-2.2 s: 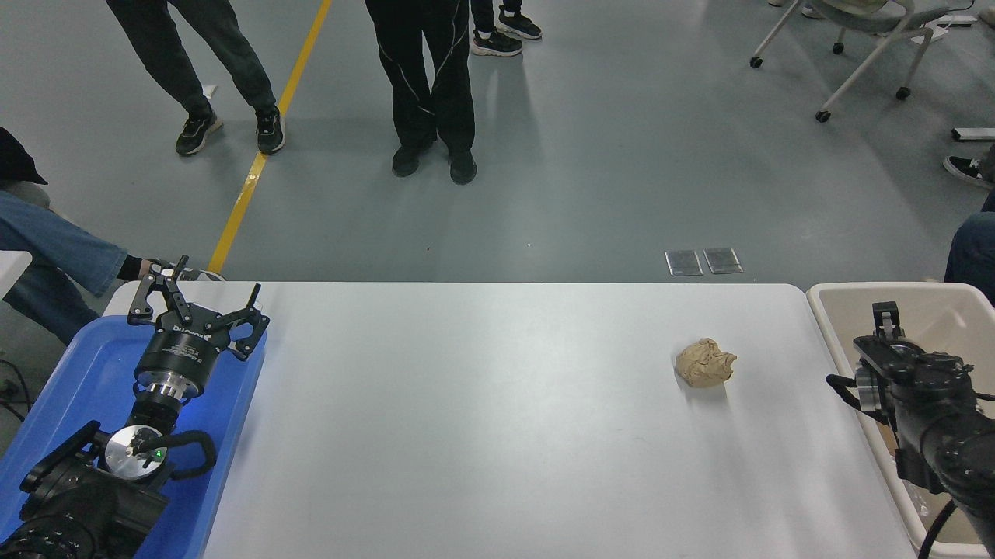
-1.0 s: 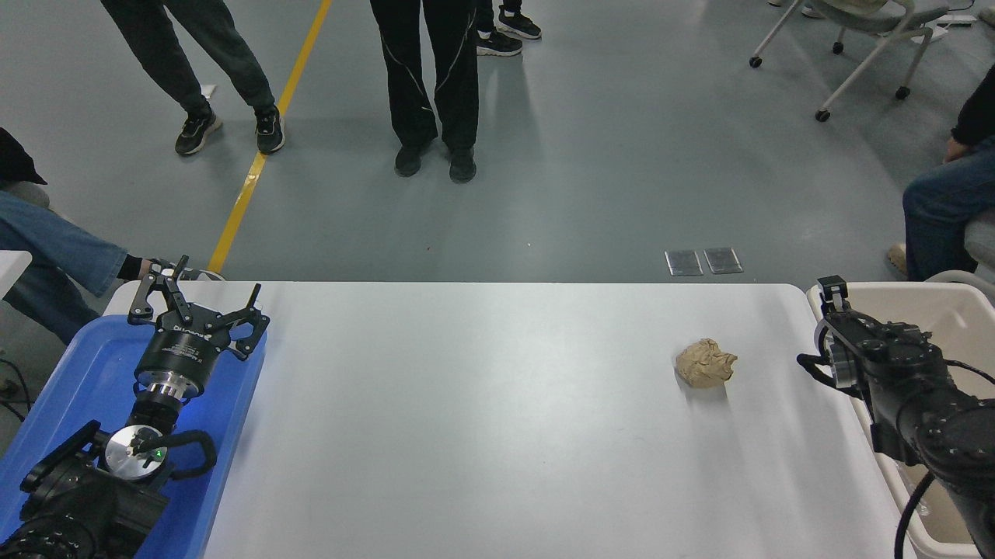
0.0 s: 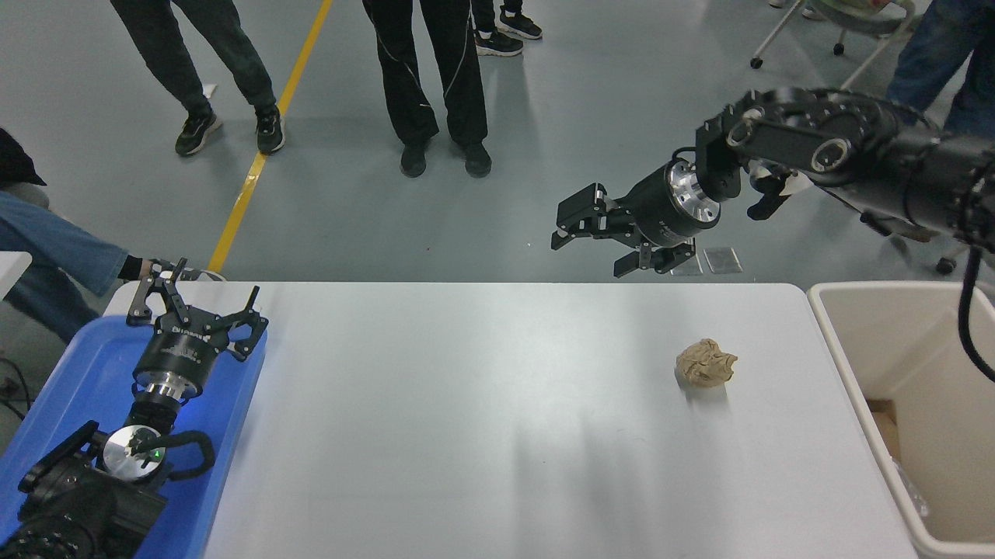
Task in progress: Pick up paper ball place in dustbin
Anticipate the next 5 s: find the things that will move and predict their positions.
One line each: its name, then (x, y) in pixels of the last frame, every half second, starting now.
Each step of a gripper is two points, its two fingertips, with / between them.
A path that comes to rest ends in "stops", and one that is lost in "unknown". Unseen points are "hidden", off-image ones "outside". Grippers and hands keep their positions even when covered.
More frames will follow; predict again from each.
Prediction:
crumpled brown paper ball: (706, 363) (706, 363) (706, 363) (706, 363) (706, 363) (706, 363) (706, 363) (704, 363) (705, 366) (687, 358) (678, 323)
right gripper: (554, 245)/(617, 273) (589, 281)/(671, 289) (680, 304)/(781, 301) (702, 302)/(800, 307) (655, 279)/(733, 300) (640, 314)/(709, 337) (657, 345)/(722, 368) (680, 351)/(722, 376) (690, 353)/(716, 375) (679, 344)/(696, 359) (674, 308)/(688, 316)

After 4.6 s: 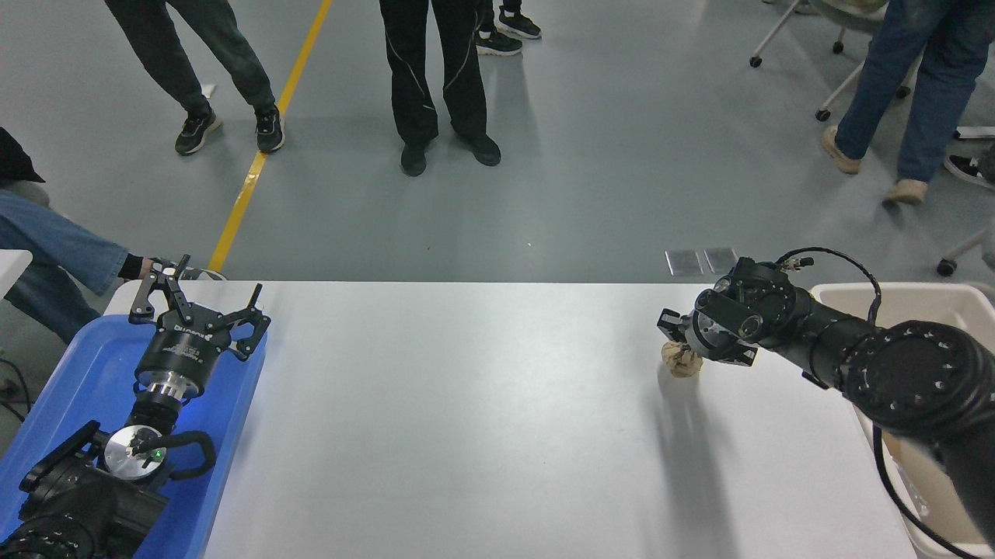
crumpled brown paper ball: (682, 356) (676, 316) (744, 313) (796, 313) (825, 307) (862, 309) (889, 334) hidden hidden hidden hidden
right gripper: (676, 342)/(692, 356) (673, 300)/(687, 306) (742, 295)/(758, 301) (795, 293)/(811, 299) (826, 289)/(839, 295) (860, 294)/(874, 307) (879, 340)/(888, 360) (872, 385)/(865, 414) (859, 353)/(854, 404) (798, 305)/(842, 354) (735, 293)/(812, 326)

